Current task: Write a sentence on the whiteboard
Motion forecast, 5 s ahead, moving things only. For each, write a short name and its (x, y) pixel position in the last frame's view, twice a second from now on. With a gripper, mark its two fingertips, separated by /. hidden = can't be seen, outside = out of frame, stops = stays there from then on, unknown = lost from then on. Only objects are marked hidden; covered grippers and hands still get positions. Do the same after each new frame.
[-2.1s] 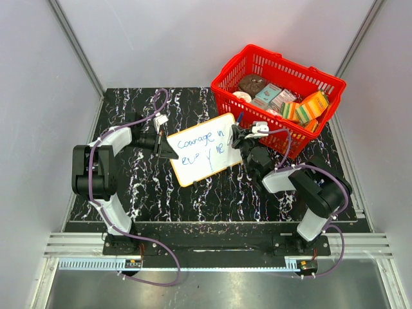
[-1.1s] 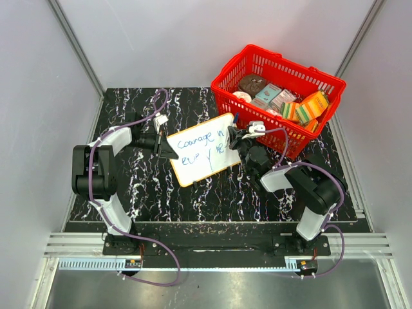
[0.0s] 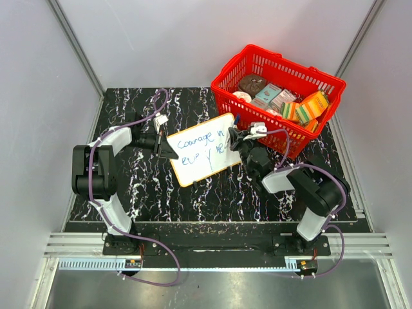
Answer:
white marker with blue cap: (232, 131) (241, 126) (243, 129) (233, 128) (222, 128) (218, 125) (205, 123) (197, 122) (198, 124) (202, 127) (217, 134)
robot's left gripper: (179, 157)/(179, 158) (177, 158)/(178, 158) (166, 156)/(174, 162) (139, 127)/(156, 141) (205, 124)/(209, 142) (221, 143)/(222, 145) (206, 140)/(206, 142) (197, 143)/(197, 144) (198, 145)/(198, 147) (199, 148)/(199, 150) (162, 134)/(172, 142)
robot's right gripper: (231, 127)/(231, 127) (240, 122)/(240, 122) (242, 125)/(242, 125) (239, 127)/(239, 127) (219, 127)/(219, 127) (219, 125)/(219, 125) (217, 136)/(230, 123) (217, 141)/(218, 122) (198, 134)/(196, 119) (190, 134)/(190, 134) (213, 132)/(214, 132)

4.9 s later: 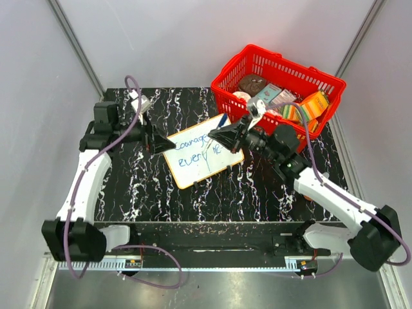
white marker with blue cap: (214, 134) (232, 134) (236, 135) (234, 140) (227, 140) (224, 135) (223, 134) (222, 134) (224, 137) (224, 133) (226, 137)
robot's left gripper: (166, 134)/(176, 145) (159, 156)/(168, 155) (178, 161)/(178, 162) (171, 159)/(171, 159) stops
robot's right gripper: (209, 133)/(209, 133) (228, 131)/(228, 131) (233, 131)/(234, 131) (232, 137)/(232, 137) (224, 137)/(224, 137) (221, 131)/(221, 131) (220, 130)/(220, 130) (220, 131)/(220, 131) (221, 135)/(221, 135) (222, 128)/(222, 128) (223, 135)/(223, 135)

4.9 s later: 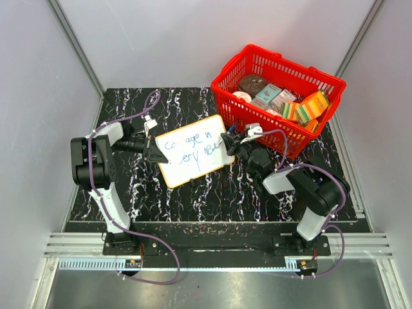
white marker with blue cap: (225, 136) (228, 138) (227, 131) (227, 134) (228, 137) (228, 135) (228, 132) (230, 134) (236, 130) (244, 136) (246, 159)
robot's right gripper: (223, 133)/(223, 133) (225, 134)/(225, 134) (224, 128)/(224, 128) (224, 129)/(224, 129) (226, 135)/(226, 135) (224, 131)/(224, 131) (226, 129)/(226, 129) (227, 129)/(227, 129) (231, 130)/(232, 130) (242, 139)/(243, 139) (245, 182)/(245, 182)

